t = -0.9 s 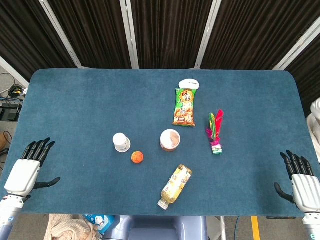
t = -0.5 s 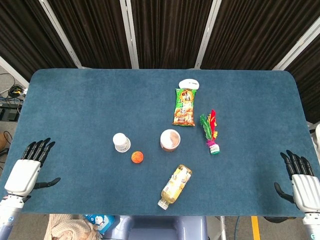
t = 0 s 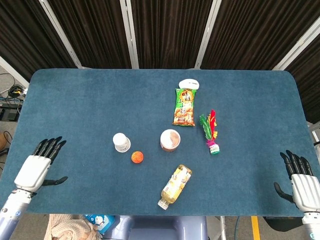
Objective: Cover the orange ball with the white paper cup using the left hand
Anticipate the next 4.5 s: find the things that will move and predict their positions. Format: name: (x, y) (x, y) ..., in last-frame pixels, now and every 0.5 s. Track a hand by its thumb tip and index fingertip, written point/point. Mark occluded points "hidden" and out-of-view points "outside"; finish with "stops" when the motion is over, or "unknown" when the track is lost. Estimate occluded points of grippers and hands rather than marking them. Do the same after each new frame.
white paper cup: (122, 143) (122, 143) (122, 143) (122, 143) (123, 144) (127, 144) (136, 152) (138, 156) stops
left robot hand: (67, 178)/(66, 141) (96, 160)/(101, 126) (118, 151)/(125, 124) (121, 150)/(126, 126) (124, 149)/(126, 130) (127, 149)/(129, 132) (136, 157)/(140, 139) (137, 161)/(141, 142) (130, 163)/(137, 137) (121, 162)/(126, 133)

